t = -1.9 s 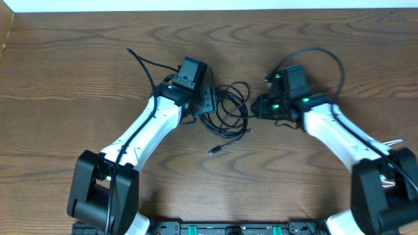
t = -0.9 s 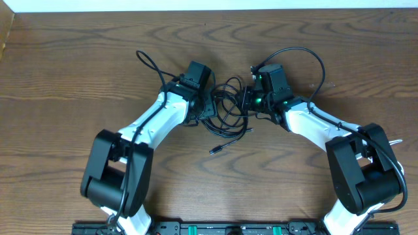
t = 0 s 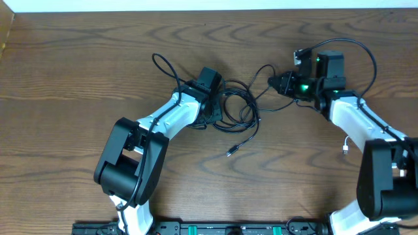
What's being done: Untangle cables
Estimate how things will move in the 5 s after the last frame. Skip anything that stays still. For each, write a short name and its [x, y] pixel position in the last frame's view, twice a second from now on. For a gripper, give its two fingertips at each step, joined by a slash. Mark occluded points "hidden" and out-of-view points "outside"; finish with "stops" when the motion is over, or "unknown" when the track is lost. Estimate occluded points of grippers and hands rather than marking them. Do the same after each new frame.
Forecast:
long black cable: [240, 103] [240, 110] [252, 115] [250, 120] [247, 122] [250, 123] [258, 127] [255, 124] [249, 114] [250, 107] [255, 108]
short black cable: [237, 116] [238, 120] [246, 124] [243, 127] [240, 127] [244, 130] [253, 137] [237, 137] [221, 127] [224, 121] [236, 124]
robot's left gripper: [209, 118]/[211, 118] [211, 118]/[212, 118] [223, 116]/[224, 116] [223, 115]/[224, 116] [222, 115]/[223, 115] [223, 115]/[224, 115] [236, 125]/[237, 126] [239, 131]/[240, 132] [228, 109]/[229, 110] [231, 104]/[233, 104] [229, 115]/[230, 115]
robot's right gripper: [271, 80]/[271, 80] [329, 66]/[329, 66] [315, 87]/[327, 90] [275, 93]/[287, 96] [265, 99]/[276, 106] [279, 91]/[290, 102] [281, 81]/[288, 92] [300, 79]/[300, 79] [327, 76]/[332, 83] [310, 83]/[322, 92] [284, 108]/[298, 113]

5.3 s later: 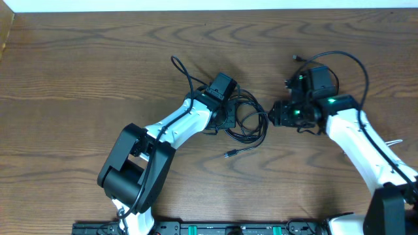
long black cable: [261, 108] [259, 108] [257, 117] [258, 112] [262, 111] [262, 111] [261, 111] [261, 110] [261, 111] [262, 112] [268, 114]
short black cable: [245, 123] [244, 123] [242, 124] [243, 116] [247, 114] [248, 116] [248, 118] [247, 120] [247, 121] [248, 121] [257, 127]
robot's left gripper: [226, 122]/[228, 122] [225, 121]/[227, 121] [224, 120]/[225, 120] [221, 113]/[222, 113] [221, 112]/[222, 111] [223, 113]/[224, 113] [225, 114]/[227, 114] [225, 116]/[226, 116] [224, 118]/[226, 118] [228, 119]/[229, 119] [240, 120]/[242, 120]
robot's right gripper: [270, 115]/[286, 117] [259, 113]/[270, 111] [260, 117]/[260, 117] [274, 111]/[274, 111] [297, 106]/[297, 106] [304, 104]/[321, 109] [281, 113]/[292, 117] [274, 118]/[275, 119] [273, 125]/[275, 127] [264, 127]/[268, 129] [268, 123]/[276, 127]

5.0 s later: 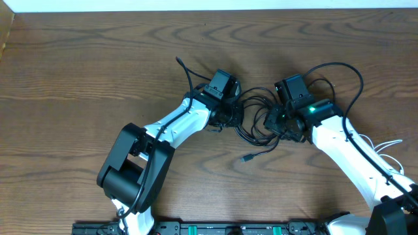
long black cable: [268, 114] [269, 114] [270, 115] [270, 115] [267, 115] [265, 115] [266, 118] [270, 120] [273, 121] [295, 99] [297, 93]
short black cable: [257, 127] [258, 128] [260, 130] [258, 131] [255, 130] [251, 129] [253, 130] [251, 130] [235, 126] [187, 113] [178, 108]
robot's left gripper: [240, 120]/[242, 120] [243, 121]/[244, 121] [243, 121]/[244, 121] [225, 126]/[226, 126] [210, 121]/[211, 121] [220, 124]/[235, 124] [219, 124]/[239, 125] [222, 123]/[223, 123] [162, 120]/[163, 120] [115, 127]/[116, 126] [120, 129]/[121, 129]
robot's right gripper: [268, 123]/[276, 127] [269, 122]/[280, 128] [257, 128]/[263, 130] [267, 105]/[267, 105] [308, 94]/[311, 95] [285, 124]/[290, 125] [275, 132]/[281, 134] [299, 138]/[299, 138] [316, 124]/[316, 124] [353, 89]/[353, 89] [332, 83]/[332, 83]

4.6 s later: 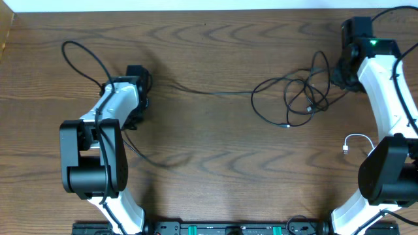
long black cable: [300, 93] [297, 93] [326, 93] [320, 90] [317, 94] [316, 93] [316, 98] [313, 108] [311, 108] [316, 102] [330, 86]
short black cable: [178, 111] [178, 108] [136, 106] [157, 97] [160, 97] [160, 97] [161, 96] [165, 95] stops
robot's left gripper: [112, 128]/[113, 128] [114, 131]/[115, 131] [82, 126]/[82, 125] [141, 102]/[142, 102] [149, 102]/[150, 102] [147, 104]/[152, 101] [151, 104]/[156, 102] [175, 106]/[198, 100] [179, 111]/[208, 105] stops
robot's right gripper: [352, 84]/[352, 84] [345, 87]/[345, 87] [367, 74]/[367, 74] [335, 65]/[335, 65] [300, 97]/[328, 104] [294, 102]/[324, 105] [303, 99]/[315, 100] [306, 98]/[307, 98] [304, 98]/[304, 98] [303, 95]/[303, 95] [344, 29]/[344, 29]

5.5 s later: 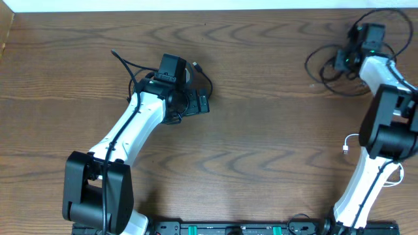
long black cable: [344, 69] [341, 70] [341, 70] [349, 67] [375, 65] [378, 65] stops
short black cable: [167, 94] [167, 94] [167, 94] [167, 94] [167, 94] [167, 94] [167, 94] [167, 94] [167, 94] [167, 94] [179, 94]
robot's left gripper: [179, 111]/[208, 105] [179, 111]/[208, 105] [179, 111]/[208, 105] [179, 111]/[208, 105] [179, 111]/[208, 105] [179, 111]/[208, 105] [173, 103]/[202, 98] [93, 115]/[119, 91] [76, 138]/[100, 109] stops
robot's right gripper: [344, 59]/[346, 59] [348, 25]/[382, 27] [336, 48]/[340, 49] [308, 68]/[308, 68] [339, 65]/[339, 65] [317, 48]/[320, 48] [266, 61]/[266, 61] [210, 81]/[210, 81] [175, 107]/[175, 107] [180, 100]/[180, 100] [191, 100]/[191, 100]

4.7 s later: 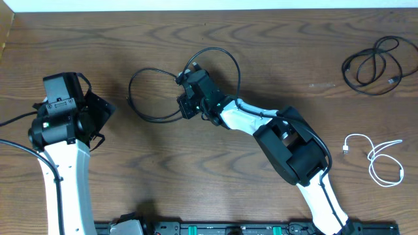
short black cable: [167, 94] [186, 95] [237, 83] [264, 77] [274, 75] [280, 73] stops
robot's left gripper: [77, 139]/[100, 109] [77, 139]/[100, 109] [79, 140]/[102, 111] [96, 136]/[118, 107] [138, 119]/[165, 99] [173, 107]/[203, 95] [178, 107]/[210, 98] stops
robot's right gripper: [180, 101]/[180, 101] [220, 88]/[220, 88] [274, 68]/[274, 68] [307, 65]/[307, 65] [310, 64]/[310, 64] outside [352, 16]/[403, 4] [371, 25]/outside [342, 80]/[392, 66] [320, 107]/[364, 97] [314, 128]/[355, 121]

